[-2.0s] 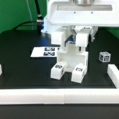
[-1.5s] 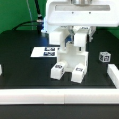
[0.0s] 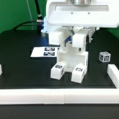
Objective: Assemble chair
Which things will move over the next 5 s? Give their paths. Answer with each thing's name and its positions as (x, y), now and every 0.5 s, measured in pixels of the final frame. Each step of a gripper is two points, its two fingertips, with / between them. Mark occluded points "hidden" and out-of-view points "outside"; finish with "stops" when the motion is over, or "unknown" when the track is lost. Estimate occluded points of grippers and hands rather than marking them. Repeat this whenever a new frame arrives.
white chair backrest: (72, 34) (73, 33) (73, 34) (73, 34) (73, 34) (72, 34) (72, 35) (71, 36) (71, 37) (71, 38) (71, 45)
gripper: (77, 41)/(87, 41) (77, 40)/(87, 41) (78, 41)/(87, 41) (78, 41)/(88, 41) (78, 41)/(88, 42) (77, 41)/(87, 41) (77, 41)/(86, 42) (75, 44)/(85, 44) (76, 44)/(85, 45) (76, 46)/(86, 46) (75, 52)/(85, 52)

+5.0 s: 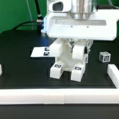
white chair backrest: (71, 45) (70, 46) (70, 46) (70, 46) (70, 46) (70, 46) (70, 46) (70, 46) (70, 46) (70, 46) (66, 50)
white chair seat with legs: (69, 62) (68, 63) (68, 63) (68, 63) (68, 63) (68, 63) (68, 63) (68, 63) (68, 63) (68, 63) (64, 67)
gripper: (75, 52)/(85, 52) (75, 54)/(85, 55) (71, 54)/(89, 55) (69, 54)/(91, 55) (71, 46)/(93, 47) (73, 32)/(95, 32) (81, 29)/(101, 28) (87, 26)/(106, 25) (87, 29)/(105, 29) (85, 37)/(102, 38) (82, 41)/(99, 41)

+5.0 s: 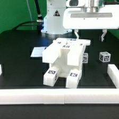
white chair backrest: (66, 50) (63, 53) (62, 54) (61, 54) stops
white chair seat with legs: (64, 67) (60, 72) (59, 72) (58, 73) stops
white cube nut with tags: (105, 57) (105, 57) (105, 57) (105, 57) (105, 57) (105, 57) (104, 57) (103, 57) (100, 44) (97, 37) (95, 36)
gripper: (82, 41)/(99, 41) (81, 42)/(100, 42) (82, 45)/(101, 45) (98, 41)/(117, 40) (97, 44)/(114, 44) (97, 54)/(113, 53) (99, 57)/(112, 56) (99, 57)/(106, 56) (99, 45)/(106, 45) (90, 36)/(99, 35) (89, 36)/(98, 35)

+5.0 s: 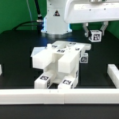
white cube nut with tags: (95, 36) (79, 35) (75, 36) (73, 40) (74, 44) (74, 45) (73, 46) (73, 46) stops
gripper: (89, 36)/(98, 35) (74, 35)/(83, 34) (69, 37)/(79, 36) (65, 41)/(75, 39) (68, 44)/(78, 43) (67, 46)/(77, 45) (67, 46)/(77, 45) (67, 46)/(77, 45) (68, 45)/(78, 45) (69, 45)/(79, 45) (70, 45)/(79, 46)

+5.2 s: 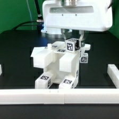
white chair backrest: (62, 54) (62, 54) (63, 54) (64, 54) (64, 54) (64, 54) (64, 54) (64, 54) (65, 54) (66, 55) (70, 55)
white chair seat with legs: (58, 73) (60, 73) (63, 73) (64, 74) (64, 74) (64, 74) (64, 74) (64, 74) (65, 74) (67, 74) (71, 74)
white cube nut with tags: (73, 46) (74, 45) (77, 46) (78, 46) (78, 46) (78, 46) (78, 46) (79, 46) (79, 46) (79, 46) (82, 46)
gripper: (71, 45)/(79, 46) (73, 44)/(79, 46) (77, 44)/(80, 46) (75, 43)/(83, 47) (72, 43)/(90, 46) (68, 44)/(91, 45) (67, 44)/(91, 44) (73, 45)/(83, 44) (73, 44)/(83, 44) (75, 44)/(85, 45) (78, 44)/(87, 45)

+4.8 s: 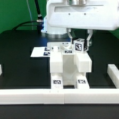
white chair backrest: (69, 55) (72, 55) (72, 55) (72, 55) (72, 55) (72, 55) (73, 55) (74, 55) (75, 55) (78, 55) (78, 55)
white chair seat with legs: (69, 74) (73, 74) (74, 74) (74, 74) (74, 74) (74, 74) (74, 74) (75, 74) (76, 74) (79, 74) (78, 74)
white cube nut with tags: (81, 46) (85, 46) (85, 46) (85, 46) (85, 46) (86, 46) (86, 46) (86, 46) (88, 46) (90, 46) (91, 46)
gripper: (77, 44)/(86, 45) (81, 43)/(88, 45) (79, 43)/(92, 46) (76, 43)/(98, 45) (74, 44)/(98, 43) (74, 44)/(97, 43) (81, 44)/(90, 43) (81, 44)/(91, 44) (82, 43)/(92, 44) (85, 43)/(93, 44) (82, 42)/(99, 46)

